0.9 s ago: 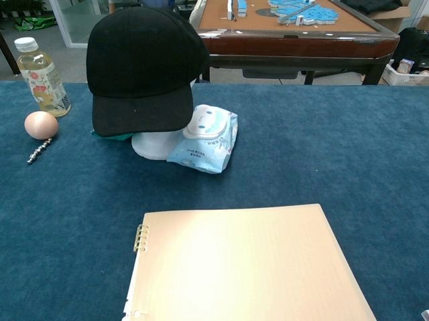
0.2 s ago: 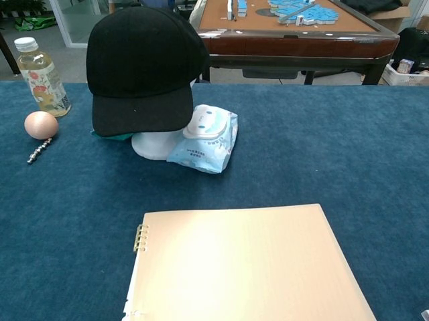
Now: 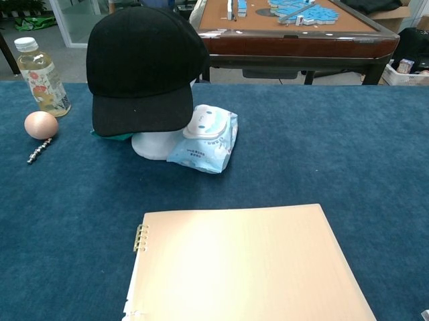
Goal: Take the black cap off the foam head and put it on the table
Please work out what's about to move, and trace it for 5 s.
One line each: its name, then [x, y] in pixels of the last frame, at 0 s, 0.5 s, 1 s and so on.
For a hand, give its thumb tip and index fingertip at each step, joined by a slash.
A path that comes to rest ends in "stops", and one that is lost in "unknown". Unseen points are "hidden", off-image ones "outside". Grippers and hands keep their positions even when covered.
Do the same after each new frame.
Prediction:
black baseball cap: [145, 70] [145, 70] [145, 70] [145, 70] [145, 70] [145, 70] [145, 60] [145, 56] [146, 55] [147, 45] [145, 32]
left robot hand: outside [45, 148]/[5, 123] [71, 151]/[38, 128] [96, 151]/[67, 128] [120, 149]/[94, 126] [133, 143]/[109, 122] [122, 125]/[109, 100] [119, 119]/[123, 79] [118, 104]/[127, 74] [115, 88]/[111, 73] [107, 54]/[99, 41]

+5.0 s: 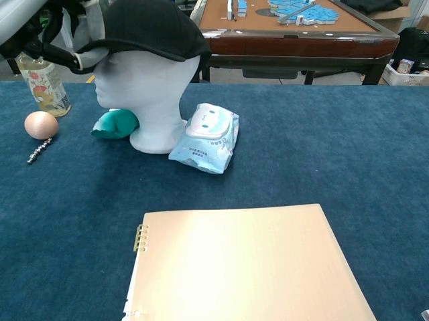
black baseball cap: [145, 31] [139, 22] [139, 15] [134, 9] [123, 5] [91, 17] [59, 41] [42, 67] [31, 92] [19, 147] [10, 154]
peach-colored ball: [41, 125] [41, 125] [41, 125] [41, 125] [41, 125] [41, 125] [41, 125] [32, 131] [13, 154] hidden hidden
left robot hand: [107, 51]/[99, 39] [101, 21]/[94, 3] [107, 2]/[98, 0] outside outside outside [17, 31]/[15, 10] outside [0, 75]/[5, 57] outside outside

